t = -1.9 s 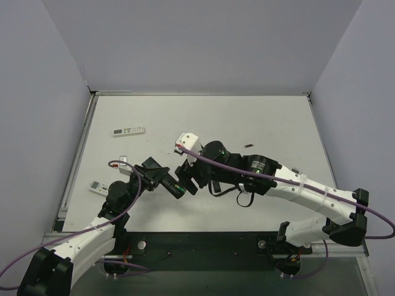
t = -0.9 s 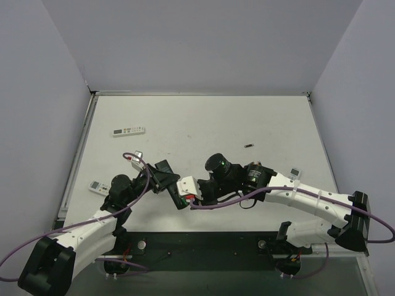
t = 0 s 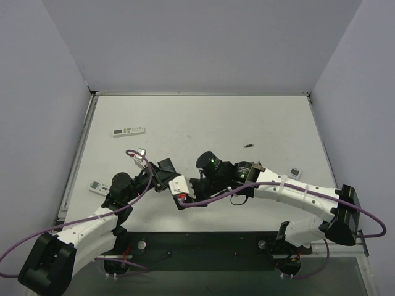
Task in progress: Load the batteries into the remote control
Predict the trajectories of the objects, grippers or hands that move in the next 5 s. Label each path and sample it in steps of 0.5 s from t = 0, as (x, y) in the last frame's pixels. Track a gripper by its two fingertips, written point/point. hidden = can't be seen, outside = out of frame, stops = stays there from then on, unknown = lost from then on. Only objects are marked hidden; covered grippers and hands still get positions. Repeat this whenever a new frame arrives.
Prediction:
robot's left gripper: (181, 176)/(182, 175) (181, 176)/(182, 175) (181, 176)/(181, 175) (180, 175)/(180, 174) (180, 175)/(180, 174) (178, 173)/(179, 173) (175, 172)/(176, 172) (174, 170)/(175, 170) (173, 171)/(174, 170) (171, 174)/(172, 174) (171, 175)/(172, 175)
robot's right gripper: (185, 206)/(183, 199) (184, 203)/(182, 197) (184, 202)/(182, 196) (183, 201)/(182, 196) (179, 193)/(179, 190) (180, 190)/(186, 177) (178, 190)/(186, 181) (177, 192)/(183, 187) (177, 192)/(182, 187) (188, 176)/(206, 166) (243, 161)/(261, 162)

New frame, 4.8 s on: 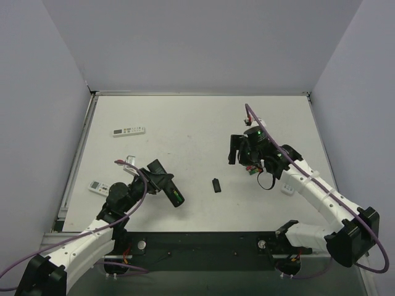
green battery: (254, 172) (254, 172) (254, 172) (254, 172) (254, 172) (253, 172) (250, 173) (244, 175) stops
robot's right gripper: (229, 158)/(249, 158) (246, 168)/(259, 169) (248, 169)/(259, 171) (248, 168)/(260, 167) (246, 169)/(258, 168) (246, 171)/(258, 169) (244, 173)/(256, 172) (235, 180)/(247, 178) (236, 169)/(244, 167) (238, 173)/(242, 172) (238, 175)/(240, 174)

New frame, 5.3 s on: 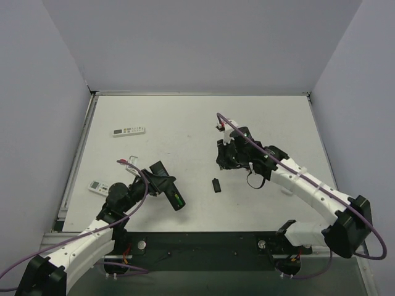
black remote control: (167, 186) (166, 182) (165, 181) (164, 180) (163, 179) (164, 179) (166, 181) (168, 182) stops
green battery: hidden hidden (179, 194) hidden hidden (174, 193) hidden hidden hidden (178, 203) (179, 202)
robot's left gripper: (173, 177)/(174, 177) (172, 173)/(173, 173) (171, 171)/(172, 171) (170, 170)/(171, 170) (170, 169)/(170, 169) (170, 169)/(171, 169) (174, 172)/(175, 172) (177, 174)/(178, 174) stops
robot's right gripper: (218, 162)/(220, 161) (185, 185)/(186, 183) (174, 190)/(176, 188) (171, 191)/(173, 189) (170, 193)/(174, 189) (169, 196)/(178, 183) (176, 205)/(178, 184) (183, 202)/(180, 191) (177, 202)/(173, 192) (176, 200)/(174, 195) (174, 198)/(174, 196)

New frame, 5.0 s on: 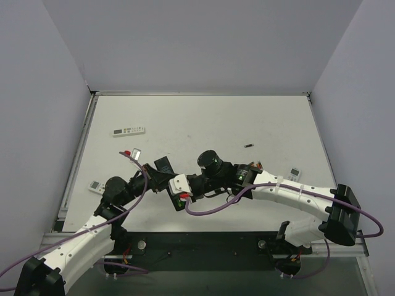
black remote control: (171, 184) (168, 181) (165, 186) (162, 183) (162, 184) (163, 184) (163, 183) (162, 180) (159, 178) stops
green battery: (181, 201) hidden (176, 199) (175, 196) (175, 196) (175, 197) (175, 195) (176, 192) (173, 189) (172, 188) (171, 187)
green battery: (179, 202) hidden (174, 200) (173, 197) (173, 197) (173, 198) (173, 196) (174, 194) (172, 190) stops
black battery cover: (217, 186) hidden hidden (217, 186) (217, 186) (217, 186) hidden hidden (178, 184) (176, 185) (173, 186)
robot's left gripper: (179, 175)/(179, 175) (177, 172)/(178, 173) (170, 177)/(171, 176) (167, 174)/(168, 173) (167, 174)/(168, 174) (167, 175)/(168, 175) (167, 174)/(169, 174) (167, 170)/(168, 170) (162, 167)/(162, 166) stops
robot's right gripper: (174, 199)/(173, 196) (178, 209)/(176, 204) (196, 190)/(206, 173) (216, 183)/(231, 178) (210, 180)/(222, 176) (212, 182)/(218, 180) (212, 179)/(217, 177) (187, 169)/(192, 165) (175, 181)/(179, 175) (171, 182)/(175, 176) (170, 184)/(174, 178)

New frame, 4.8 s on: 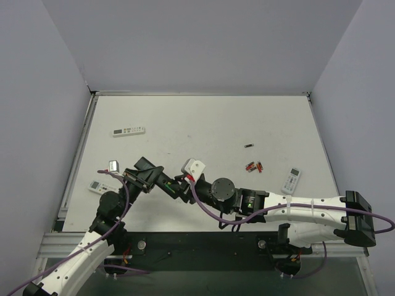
robot's right gripper: (170, 184)/(174, 178) (170, 184)/(174, 178) (168, 184)/(172, 178) (168, 185)/(172, 179) (167, 186)/(171, 180) (166, 185)/(170, 180) (167, 185)/(171, 179) (166, 187)/(170, 180) (166, 194)/(176, 178) (168, 183)/(183, 168) (167, 177)/(179, 174)

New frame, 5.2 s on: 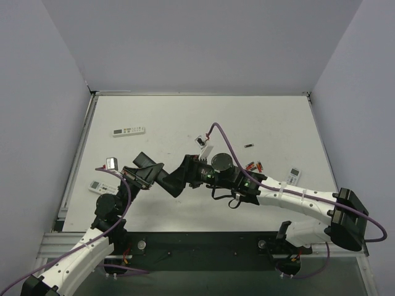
black remote control: (157, 175) (157, 175) (159, 177) (161, 179) (163, 182) (177, 182) (193, 182) (210, 181) stops
black battery cover: (170, 186) (170, 186) hidden hidden hidden hidden hidden hidden hidden hidden (217, 193)
robot's left gripper: (162, 163)/(162, 163) (162, 163)/(161, 163) (163, 163)/(162, 163) (166, 167)/(166, 167) (167, 171)/(168, 170) (167, 172)/(168, 171) (163, 175)/(167, 170) (133, 168)/(147, 162) (99, 174)/(117, 169) (96, 177)/(116, 172) (86, 177)/(105, 169)
robot's right gripper: (165, 179)/(175, 177) (165, 180)/(169, 180) (166, 180)/(170, 180) (173, 179)/(185, 171) (167, 196)/(181, 178) (167, 196)/(175, 186) (181, 186)/(189, 178) (213, 189)/(222, 184) (209, 192)/(226, 184) (251, 145)/(277, 148) (299, 150)/(328, 160)

